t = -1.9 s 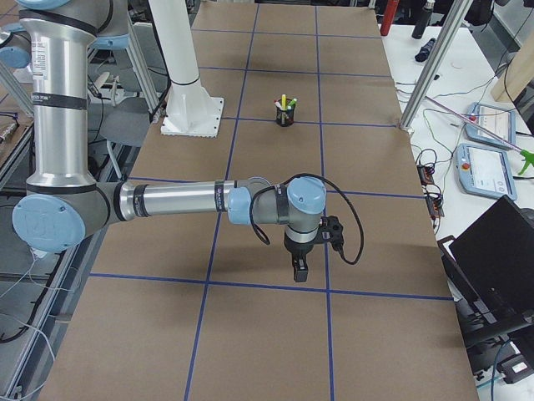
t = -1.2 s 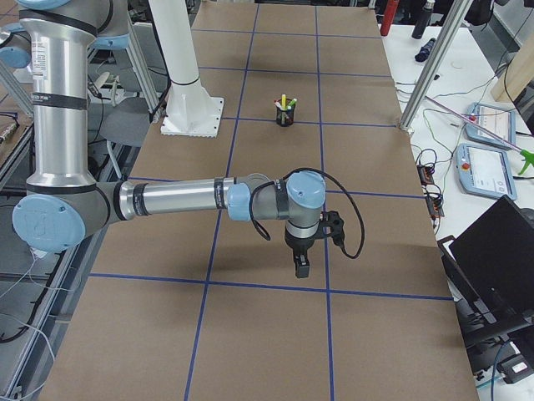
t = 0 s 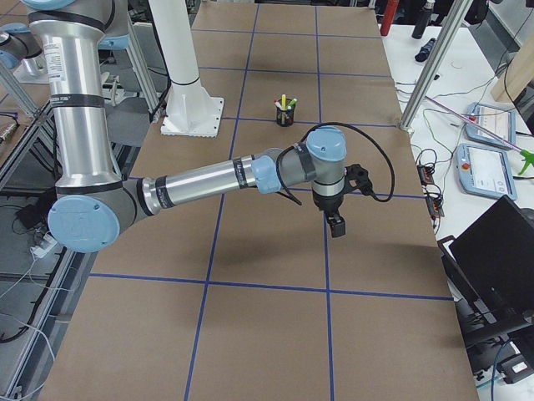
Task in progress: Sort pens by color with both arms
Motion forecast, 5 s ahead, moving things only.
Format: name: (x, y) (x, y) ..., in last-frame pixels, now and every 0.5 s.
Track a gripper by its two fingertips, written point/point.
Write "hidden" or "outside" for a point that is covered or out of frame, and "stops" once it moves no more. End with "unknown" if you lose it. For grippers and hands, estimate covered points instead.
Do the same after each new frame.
robot's left gripper: outside outside outside outside/(321, 4) (327, 8)/(323, 13) stops
robot's right gripper: (324, 210)/(336, 234) (333, 190)/(348, 212) (336, 147)/(353, 163) (328, 112)/(342, 128) (315, 94)/(325, 110) (300, 90)/(308, 105) (292, 87)/(298, 100) (288, 94)/(294, 104) (287, 101)/(293, 110) (285, 103)/(290, 110) (284, 105)/(288, 111)

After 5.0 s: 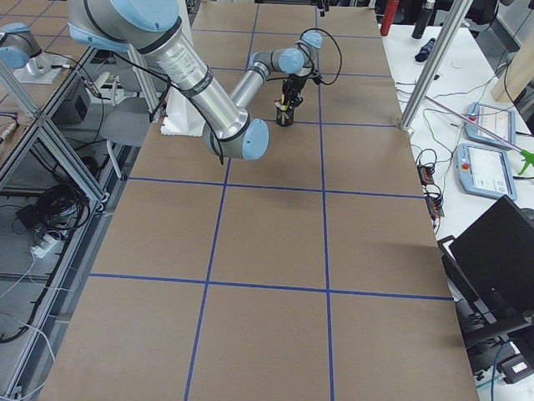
blue pen: (286, 111) (286, 110) (287, 109) (287, 108) (291, 92) (314, 89) (336, 93) (341, 111) (346, 128) (346, 140) (344, 149)
robot's right gripper: (284, 105)/(288, 111) (285, 106)/(288, 111) (287, 106)/(289, 109) (286, 101)/(288, 104) (286, 85)/(288, 88) (302, 74)/(304, 77) (330, 83)/(332, 85) (343, 108)/(344, 110) (336, 126)/(336, 129) (334, 147)/(334, 150) (334, 150)/(334, 153)

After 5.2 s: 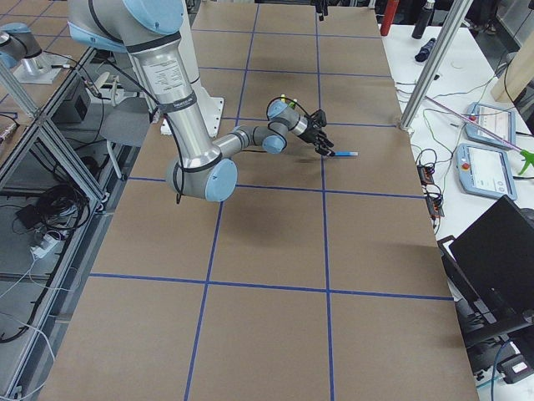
robot's left gripper: (325, 15)/(321, 20) (327, 14)/(323, 19) (329, 21)/(326, 26) (327, 30)/(326, 36) (315, 46)/(314, 54) (300, 70)/(300, 81) (286, 88)/(286, 99) (277, 96)/(275, 105) (274, 99)/(272, 107) stops
robot's right gripper: (333, 148)/(334, 154) (332, 139)/(335, 153) (337, 135)/(342, 149) (345, 128)/(353, 144) (350, 131)/(361, 148) (351, 135)/(362, 152) (349, 141)/(361, 158) stops

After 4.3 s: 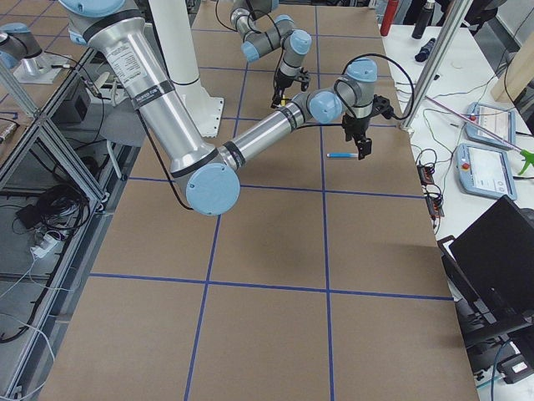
white marker with red cap: (283, 112) (283, 111) (283, 110) (284, 107) (289, 96) (293, 84) hidden hidden hidden hidden (345, 138)
robot's left gripper: (274, 99)/(272, 107) (274, 100)/(272, 107) (273, 102)/(272, 105) (272, 98)/(272, 100) (270, 82)/(270, 84) (280, 74)/(280, 76) (304, 90)/(304, 92) (326, 105)/(326, 106) (340, 116)/(341, 118) (337, 126)/(337, 128) (333, 130)/(333, 133)

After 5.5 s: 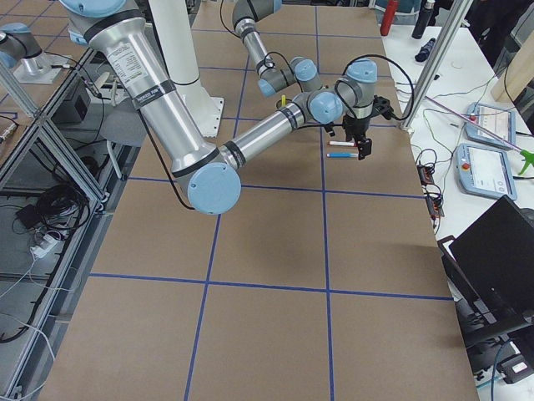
robot's left gripper: (333, 124)/(333, 134) (328, 107)/(329, 119) (317, 76)/(317, 88) (316, 44)/(312, 55) (320, 21)/(315, 31) (321, 10)/(315, 20) stops
robot's right gripper: (349, 141)/(361, 158) (349, 139)/(361, 155) (343, 122)/(352, 139) (330, 97)/(335, 113) (316, 77)/(318, 90) (304, 78)/(307, 89) (295, 86)/(298, 97) (296, 94)/(298, 99) (297, 98)/(299, 104) (295, 98)/(298, 104) (293, 100)/(295, 105)

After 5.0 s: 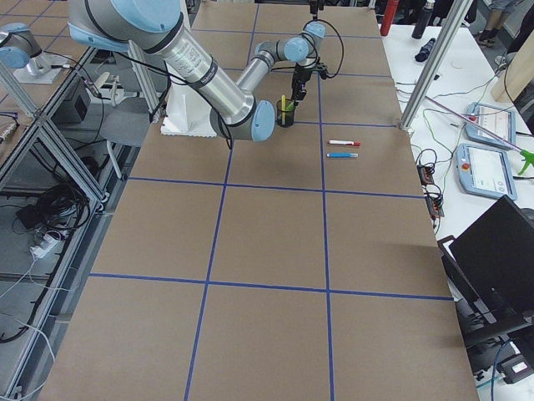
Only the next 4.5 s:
green pen: (288, 109) (290, 102) (292, 95) (294, 87) (313, 93) (332, 99) (349, 106) (355, 113) (341, 119) (327, 125)
robot's right gripper: (293, 100)/(295, 105) (293, 100)/(294, 102) (293, 92)/(294, 94) (298, 76)/(299, 78) (316, 72)/(317, 74) (335, 83)/(335, 85) (345, 96)/(345, 98) (351, 105)/(351, 107) (351, 110)/(350, 113) (346, 111)/(346, 115)

